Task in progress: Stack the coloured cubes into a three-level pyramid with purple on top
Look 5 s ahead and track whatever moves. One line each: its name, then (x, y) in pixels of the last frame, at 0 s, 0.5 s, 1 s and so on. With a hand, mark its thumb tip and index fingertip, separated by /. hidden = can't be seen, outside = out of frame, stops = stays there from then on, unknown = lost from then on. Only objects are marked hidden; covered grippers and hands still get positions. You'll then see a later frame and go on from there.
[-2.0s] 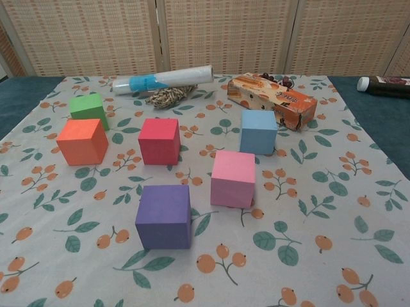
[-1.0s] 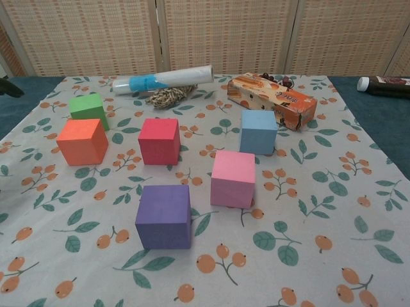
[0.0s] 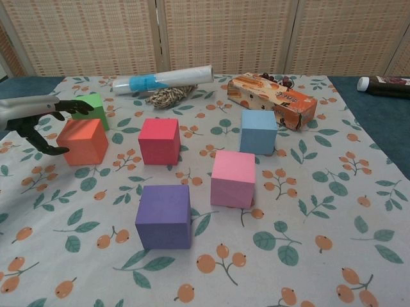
orange cube: (83, 141) (83, 141) (96, 135) (117, 135) (127, 137) (131, 139) stops
left robot hand: (69, 150)/(94, 109) (73, 152)/(96, 121) (90, 140)/(108, 113) (112, 140)/(131, 114) (123, 141)/(142, 115) (126, 143)/(146, 118) (127, 145)/(147, 118) (127, 145)/(149, 117) (124, 147)/(147, 110) (122, 145)/(149, 107) (108, 129)/(138, 89)

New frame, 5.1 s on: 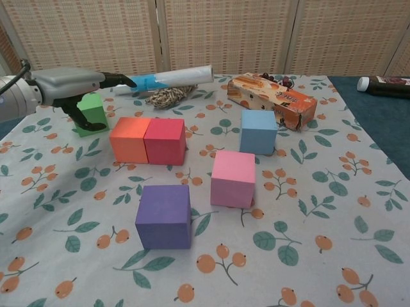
pink cube: (233, 179) (233, 179) (233, 179) (233, 179) (233, 179) (233, 179) (233, 179) (228, 168) (221, 132) (221, 120) (215, 127)
left robot hand: (106, 126)/(136, 86) (115, 130)/(145, 94) (102, 126)/(131, 87) (76, 118)/(102, 72) (13, 136)/(46, 81) (8, 142)/(42, 84) (6, 141)/(40, 83) (4, 140)/(38, 82) (0, 138)/(35, 79) (1, 138)/(36, 79) (4, 139)/(39, 82)
right robot hand: outside outside outside outside (313, 166)/(274, 95) (257, 185)/(229, 124) (242, 191)/(220, 132) (233, 177)/(218, 141) (227, 141)/(209, 111) (225, 127)/(209, 100) (219, 132)/(205, 107)

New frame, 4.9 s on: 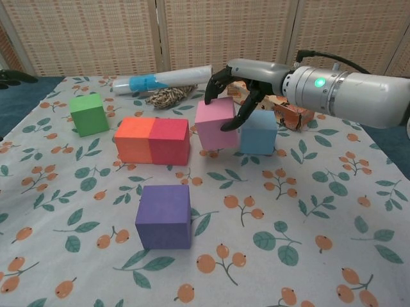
pink cube: (217, 124) (210, 135) (209, 140) (211, 144) (214, 145) (213, 145) (213, 144) (209, 142) (203, 141) (201, 141) (199, 140)
left robot hand: (3, 139)/(38, 81) (6, 141)/(41, 84) (5, 142)/(40, 84) (3, 141)/(39, 83) (3, 141)/(38, 83) (1, 143)/(38, 85) (2, 145)/(39, 86) (4, 145)/(40, 88) (3, 146)/(39, 89) (2, 147)/(38, 90) (1, 148)/(37, 91)
right robot hand: (221, 129)/(207, 104) (214, 140)/(200, 115) (214, 146)/(199, 121) (217, 150)/(193, 104) (221, 149)/(198, 99) (219, 154)/(201, 121) (217, 153)/(201, 122) (214, 151)/(196, 120) (209, 150)/(191, 119) (206, 150)/(189, 119) (204, 149)/(189, 118)

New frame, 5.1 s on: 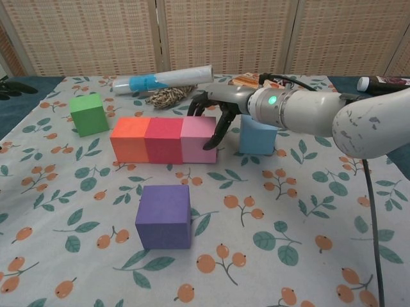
green cube: (89, 114) (89, 114) (89, 114) (89, 114) (89, 114) (89, 114) (89, 114) (89, 114) (89, 114) (90, 105) (102, 84)
left robot hand: (1, 148)/(37, 91) (0, 148)/(37, 92) (0, 148)/(38, 93) (0, 148)/(37, 92) (0, 148)/(37, 93) (7, 133)/(40, 80) (30, 116)/(55, 73) (63, 114)/(79, 83) (80, 115)/(90, 89) (83, 107)/(91, 83) (91, 87)/(103, 63)
right robot hand: (203, 148)/(188, 118) (204, 150)/(189, 120) (202, 151)/(187, 120) (199, 151)/(185, 120) (198, 151)/(181, 108) (227, 121)/(207, 67) (313, 84)/(304, 23) (402, 74)/(401, 11) (409, 77)/(391, 7) (409, 82)/(394, 13) outside

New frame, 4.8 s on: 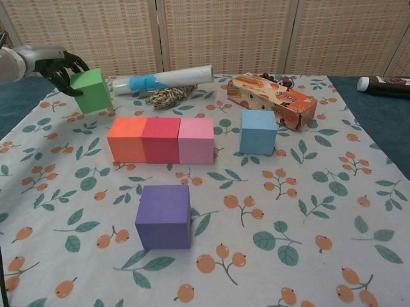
green cube: (91, 91) (119, 75) (135, 95) (141, 107) (141, 110) stops
left robot hand: (83, 93)/(90, 71) (104, 79)/(122, 51) (120, 99)/(142, 71) (127, 110)/(148, 83) (127, 112)/(149, 86) (127, 113)/(148, 87) (126, 113)/(149, 87) (124, 114)/(149, 87) (124, 116)/(151, 87) (116, 106)/(142, 69) (98, 102)/(122, 61)

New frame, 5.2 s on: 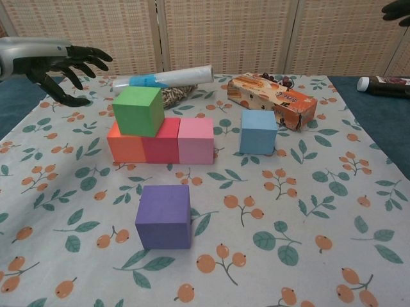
left robot hand: (90, 102)/(112, 60) (117, 116)/(143, 78) (129, 117)/(154, 83) (135, 110)/(152, 82) (135, 113)/(152, 84) (136, 116)/(152, 87) (136, 118)/(153, 87) (134, 119)/(156, 81) (118, 115)/(140, 74) (66, 110)/(87, 62) (49, 117)/(72, 69)
right robot hand: (409, 77)/(382, 11) outside outside outside outside outside outside outside outside (336, 111)/(312, 53) (290, 130)/(270, 88)

